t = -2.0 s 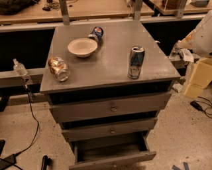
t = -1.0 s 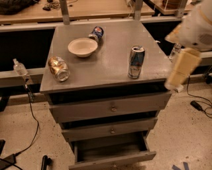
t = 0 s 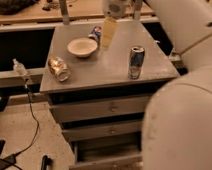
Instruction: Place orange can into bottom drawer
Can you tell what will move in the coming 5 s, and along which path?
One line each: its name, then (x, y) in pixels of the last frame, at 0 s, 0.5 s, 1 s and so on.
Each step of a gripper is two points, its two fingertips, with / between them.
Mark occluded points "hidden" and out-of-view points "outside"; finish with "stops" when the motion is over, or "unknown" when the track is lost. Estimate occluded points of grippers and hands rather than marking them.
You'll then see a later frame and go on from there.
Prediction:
orange can: (59, 69) (59, 69) (59, 69) (59, 69) (59, 69) (59, 69) (59, 69) (58, 69) (57, 71) (55, 70) (54, 69)
robot gripper with yellow fingers: (104, 49)/(109, 21) (85, 44)/(92, 18) (73, 48)/(81, 23) (58, 56)/(68, 32) (52, 67)/(67, 44) (50, 78)/(69, 55) (48, 85)/(70, 61) (48, 87)/(67, 66) (53, 86)/(63, 71) (54, 84)/(62, 70) (56, 82)/(63, 68)

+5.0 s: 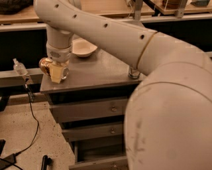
orange can: (54, 69) (60, 63) (72, 59) (72, 63) (73, 75) (75, 81) (76, 89) (79, 110) (80, 129) (85, 131) (101, 137)
robot gripper with yellow fingers: (56, 82)/(63, 68) (67, 77)/(72, 62) (82, 75)/(84, 58) (83, 78)/(84, 60) (86, 89)/(83, 67) (87, 94)/(84, 72) (88, 103)/(84, 80) (90, 123)/(86, 100) (89, 143)/(85, 120) (94, 145)/(90, 122) (108, 151)/(105, 128)

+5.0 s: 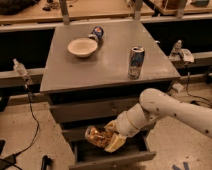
orange can: (101, 137) (110, 142) (117, 144) (124, 146) (127, 146) (127, 147) (126, 146) (126, 147) (126, 147) (127, 147) (128, 146)
robot gripper with yellow fingers: (108, 151)/(105, 128) (116, 155)/(112, 134) (121, 156)/(119, 137) (128, 158)/(128, 141) (131, 159)/(132, 143) (130, 158)/(131, 143) (130, 158)/(131, 143) (130, 158)/(131, 143) (130, 157)/(131, 143) stops

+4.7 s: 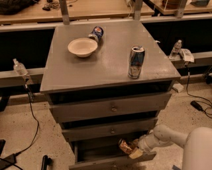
orange can: (127, 147) (128, 146) (128, 145) (128, 143) (128, 142) (128, 142) (127, 142) (127, 143) (126, 146) stops
robot gripper with yellow fingers: (131, 157)/(132, 142) (131, 156)/(133, 141) (131, 154)/(133, 140) (130, 153)/(133, 139) (130, 152)/(132, 139) (130, 152)/(132, 139) (130, 152)/(132, 138) (129, 152)/(132, 138) (129, 153)/(132, 137) (130, 154)/(133, 136) (131, 156)/(134, 135)

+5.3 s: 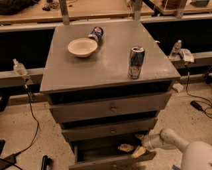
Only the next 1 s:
robot gripper with yellow fingers: (132, 157)/(135, 135) (136, 158)/(139, 135) (141, 159)/(145, 134)

